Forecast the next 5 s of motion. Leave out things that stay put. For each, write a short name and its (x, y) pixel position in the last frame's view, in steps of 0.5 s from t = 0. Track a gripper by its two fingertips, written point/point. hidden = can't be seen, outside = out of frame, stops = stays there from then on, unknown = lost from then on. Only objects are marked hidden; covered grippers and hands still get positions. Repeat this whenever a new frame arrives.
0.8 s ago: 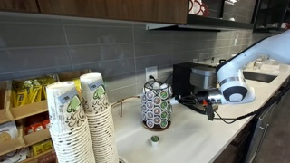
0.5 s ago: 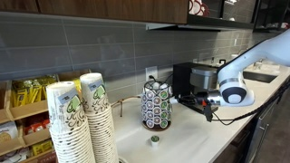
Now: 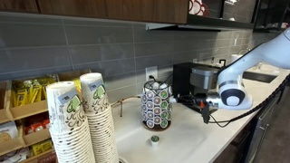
gripper: (176, 102)/(174, 98) (175, 102)/(174, 98) (175, 102)/(174, 98) (175, 103)/(174, 98) (175, 104)/(174, 100) (173, 104)/(172, 99) (172, 104)/(171, 100) (171, 105)/(170, 100) (170, 105)/(169, 101) (172, 107)/(170, 99) (172, 107)/(170, 99)

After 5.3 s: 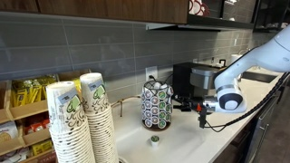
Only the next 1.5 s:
gripper: (173, 107)/(171, 99) (181, 105)/(177, 98) (189, 99)/(183, 96) (196, 96)/(191, 99)

